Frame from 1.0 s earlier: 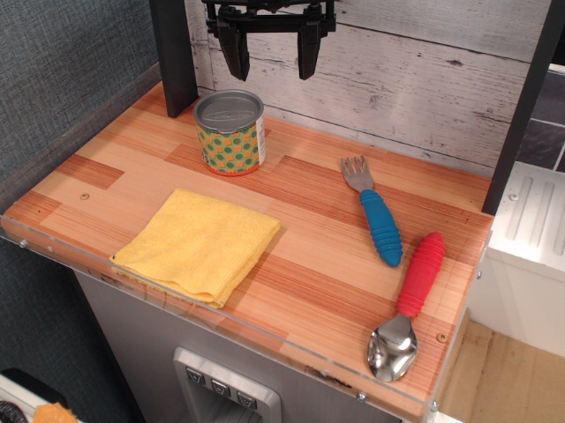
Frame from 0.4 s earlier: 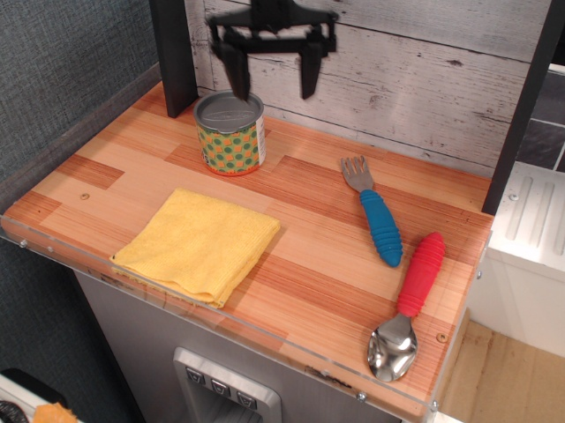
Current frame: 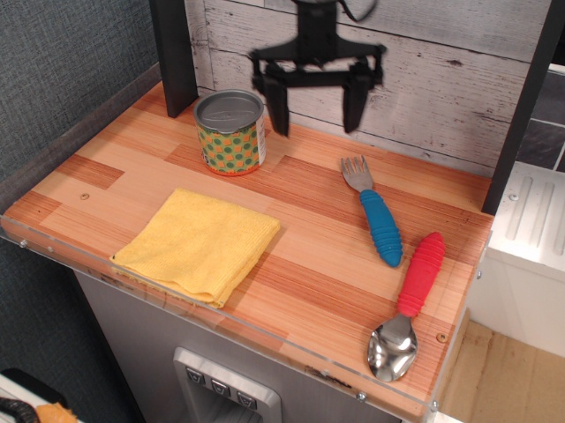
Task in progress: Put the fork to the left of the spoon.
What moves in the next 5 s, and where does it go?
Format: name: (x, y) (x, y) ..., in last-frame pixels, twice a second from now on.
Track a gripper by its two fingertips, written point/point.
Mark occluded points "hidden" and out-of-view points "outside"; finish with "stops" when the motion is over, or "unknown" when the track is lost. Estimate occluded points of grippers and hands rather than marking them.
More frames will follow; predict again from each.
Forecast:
blue-handled fork: (373, 211) (373, 211) (373, 211) (375, 211) (384, 211) (353, 204) (321, 217) (310, 247) (316, 258) (317, 272) (319, 277)
black robot gripper: (283, 135)/(350, 132) (328, 165)/(394, 162) (345, 203)/(408, 198) (359, 229)/(413, 223) (369, 227)/(403, 224) (335, 222)/(371, 223) (301, 231)/(337, 239) (287, 258)/(325, 267) (294, 269)/(332, 278) (295, 283)/(332, 294) (297, 288)/(332, 300)

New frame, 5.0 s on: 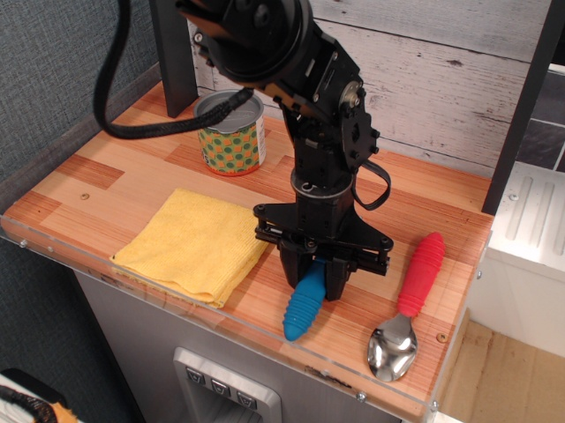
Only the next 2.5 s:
black robot gripper: (297, 288)/(332, 300) (286, 275)/(347, 291) (289, 229)/(356, 247) (236, 181)/(303, 194) (153, 167)/(217, 171) (126, 136)/(191, 136)

